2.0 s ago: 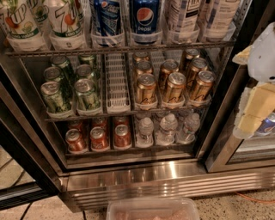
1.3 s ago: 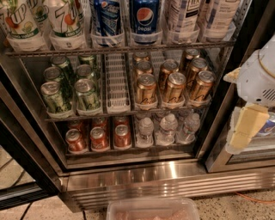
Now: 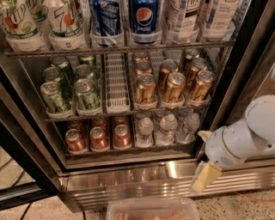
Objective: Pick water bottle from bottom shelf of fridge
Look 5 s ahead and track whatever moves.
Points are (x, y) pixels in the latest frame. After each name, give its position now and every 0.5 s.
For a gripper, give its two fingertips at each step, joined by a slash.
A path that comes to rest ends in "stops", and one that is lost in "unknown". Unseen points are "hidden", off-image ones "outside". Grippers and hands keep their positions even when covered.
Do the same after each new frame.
robot gripper: (194, 191)/(198, 133) (191, 192)/(199, 136) (189, 193)/(199, 140) (186, 189)/(201, 139) (184, 186)/(203, 138) (182, 182)/(205, 138) (179, 180)/(206, 139) (175, 173)/(205, 143) (175, 170)/(205, 142) (176, 167)/(206, 141) (175, 168)/(208, 139)

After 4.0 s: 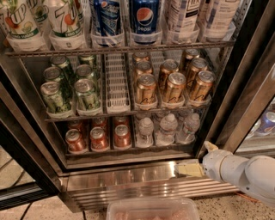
robot gripper: (175, 170)/(205, 142) (176, 167)/(206, 141) (175, 168)/(208, 139) (175, 169)/(210, 139) (174, 166)/(209, 138) (175, 161)/(207, 138) (177, 158)/(204, 139) (178, 155)/(204, 138) (177, 154)/(211, 136) (182, 148)/(202, 137) (182, 147)/(201, 136)

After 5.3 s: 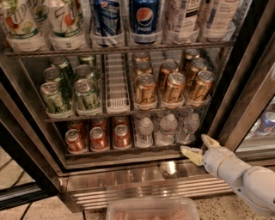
robot gripper: (181, 147)/(202, 135) (181, 147)/(204, 134) (179, 150)/(206, 134) (180, 150)/(205, 135) (180, 149)/(204, 135) (180, 149)/(204, 135) (179, 149)/(204, 134) (175, 156)/(214, 133) (174, 158)/(213, 134) (176, 155)/(204, 138) (180, 149)/(190, 143)

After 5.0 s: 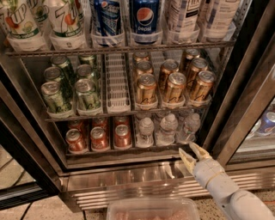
robot gripper: (180, 149)/(190, 143) (172, 151)/(194, 139) (171, 150)/(196, 137) (172, 150)/(197, 137) (172, 148)/(197, 136) (173, 144)/(196, 134) (174, 144)/(195, 133) (174, 141)/(195, 132) (174, 139)/(195, 130) (174, 138)/(196, 129) (175, 139)/(197, 129)

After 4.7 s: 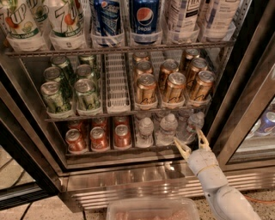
robot gripper: (174, 137)/(197, 128) (175, 139)/(196, 129) (175, 147)/(198, 134) (175, 155)/(198, 140) (175, 156)/(199, 141) (177, 153)/(200, 140) (178, 151)/(201, 139) (179, 147)/(201, 136) (180, 143)/(202, 132) (178, 139)/(201, 130) (177, 136)/(200, 127)

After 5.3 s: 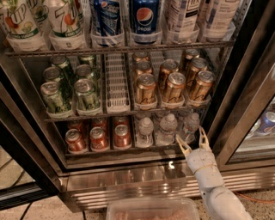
robot gripper: (177, 135)/(200, 126) (178, 134)/(200, 125) (179, 132)/(200, 125) (179, 132)/(200, 124) (178, 131)/(200, 124) (178, 131)/(200, 124) (178, 130)/(200, 123) (177, 131)/(200, 123) (178, 130)/(201, 123) (180, 130)/(200, 123) (181, 129)/(200, 124)

